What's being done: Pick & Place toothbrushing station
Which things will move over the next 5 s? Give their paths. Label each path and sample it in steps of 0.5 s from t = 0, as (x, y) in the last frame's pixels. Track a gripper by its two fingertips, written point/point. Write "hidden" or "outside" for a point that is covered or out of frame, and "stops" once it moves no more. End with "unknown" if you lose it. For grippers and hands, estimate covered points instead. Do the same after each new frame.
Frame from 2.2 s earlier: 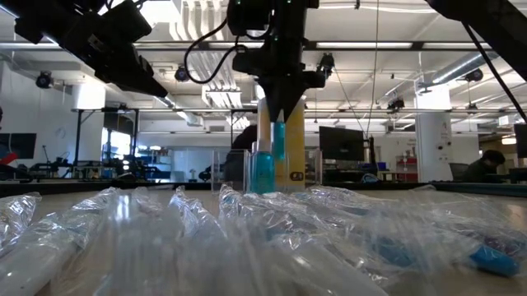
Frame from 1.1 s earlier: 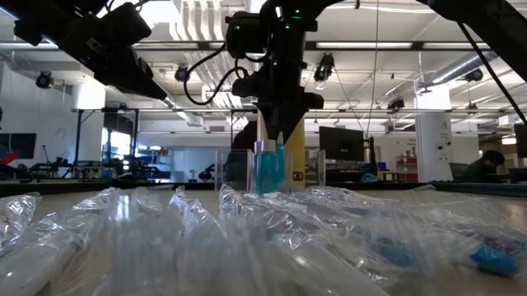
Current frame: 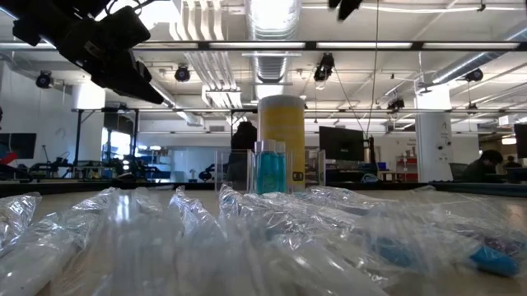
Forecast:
robot's right gripper: (334, 8)/(342, 19) outside outside outside outside outside outside outside outside outside outside

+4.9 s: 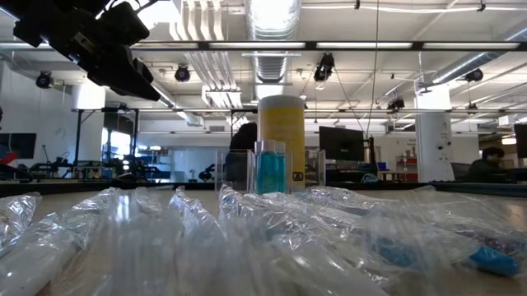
small blue mouthwash bottle: hidden hidden hidden (310, 46) (295, 84) (289, 110) (286, 121) (287, 126) (290, 131) (315, 157) (341, 183)
robot's right gripper: outside outside outside (315, 26)/(323, 30) (293, 76)/(300, 79) (290, 94)/(297, 96) (287, 107)/(295, 109) (288, 111)/(296, 113) (291, 116)/(299, 117) (287, 117)/(301, 119) (299, 117)/(308, 118)

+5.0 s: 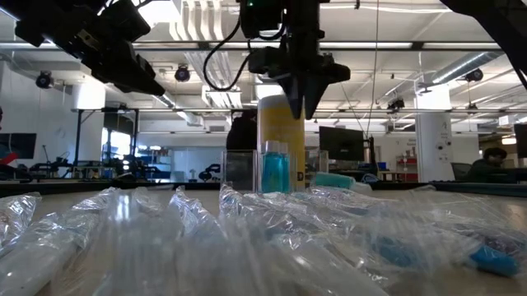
small blue mouthwash bottle: (341, 183) (344, 187) (346, 190) (349, 193) (349, 193) (349, 193) (349, 193) (349, 193) (349, 193) (345, 193) (339, 182)
robot's left gripper: (162, 90)/(162, 90) (160, 93)/(159, 93) (160, 93)/(160, 92) (171, 86)/(170, 85) (254, 79)/(251, 78) (338, 115)/(328, 122) (350, 166)/(334, 190) (353, 162)/(335, 180) (347, 174)/(328, 191) (343, 195)/(319, 211) (333, 203)/(325, 208)
robot's right gripper: (299, 117)/(308, 118) (299, 47)/(300, 48) outside (356, 7)/(356, 8) (368, 42)/(368, 42) (377, 49)/(377, 49) (378, 56)/(378, 57) stops

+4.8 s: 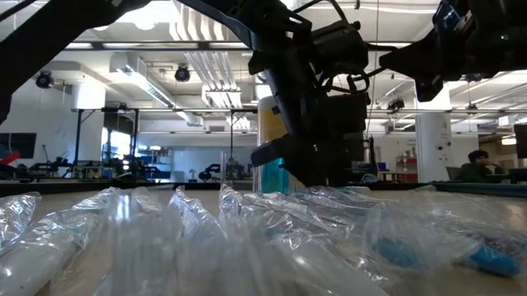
small blue mouthwash bottle: (341, 193) (336, 166) (318, 116) (251, 33) (212, 49) (206, 70) (208, 66) (210, 62) (210, 63) (210, 63) (216, 66)
robot's left gripper: (335, 202)/(321, 211) (332, 201)/(327, 204) (324, 119)/(320, 120) (244, 13)/(241, 11) (212, 59)/(210, 55) (212, 65)/(211, 62) (215, 56)/(213, 54) (214, 61)/(213, 60) stops
robot's right gripper: (379, 59)/(379, 60) (379, 59)/(379, 59) (379, 58)/(379, 58) (372, 58)/(372, 59) (308, 33)/(309, 36) (260, 14)/(268, 24) (241, 18)/(248, 30) (231, 27)/(235, 39) (223, 31)/(226, 40) (223, 39)/(224, 43) (226, 34)/(227, 38)

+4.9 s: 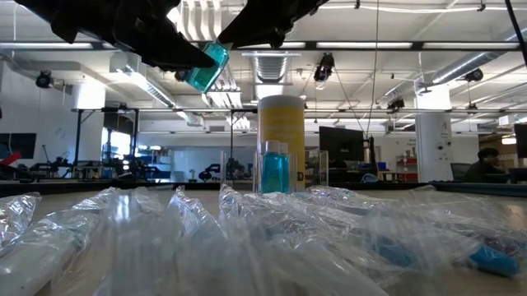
small blue mouthwash bottle: (210, 63) (241, 76) (271, 89) (288, 104) (279, 114) (272, 117) (272, 115) (274, 117) (268, 118) (278, 104) (285, 119)
robot's left gripper: (215, 64)/(213, 61) (213, 68)/(209, 64) (201, 94)/(195, 95) (200, 99)/(194, 100) (198, 101)/(191, 102) (196, 105)/(189, 107) (195, 108)/(187, 109) (195, 108)/(187, 109) (194, 110)/(186, 111) (193, 111)/(185, 113) (191, 115)/(183, 117)
robot's right gripper: (223, 38)/(225, 41) (258, 35)/(258, 39) (290, 53)/(290, 56) (287, 86)/(287, 88) (279, 91)/(279, 93) (272, 99)/(272, 101) (274, 96)/(273, 97) (275, 102)/(275, 103) (270, 105)/(270, 107) (279, 84)/(279, 87) (286, 101)/(284, 104)

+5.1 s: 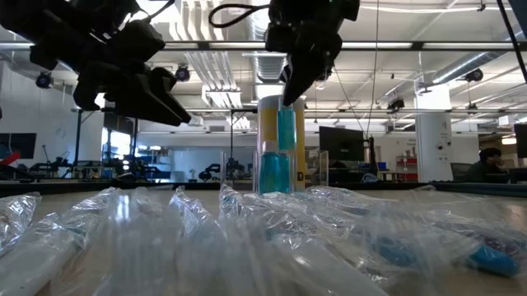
small blue mouthwash bottle: (287, 123) (286, 140) (285, 157) (287, 167) stops
robot's left gripper: (190, 117)/(181, 119) (188, 120)/(180, 122) (188, 120)/(179, 123) (188, 120)/(179, 123) (188, 120)/(179, 123) (180, 133)/(173, 133) (183, 131)/(184, 131) (191, 151)/(191, 151) (199, 170)/(199, 170) (203, 168)/(203, 168) (205, 166)/(206, 166)
robot's right gripper: (285, 104)/(283, 106) (283, 108)/(281, 110) (285, 136)/(282, 137) (287, 146)/(283, 147) (289, 84)/(287, 90) (307, 76)/(307, 76) (364, 96)/(365, 96) (379, 147)/(379, 147) (372, 160)/(372, 160) (354, 175)/(354, 175) (349, 173)/(349, 173)

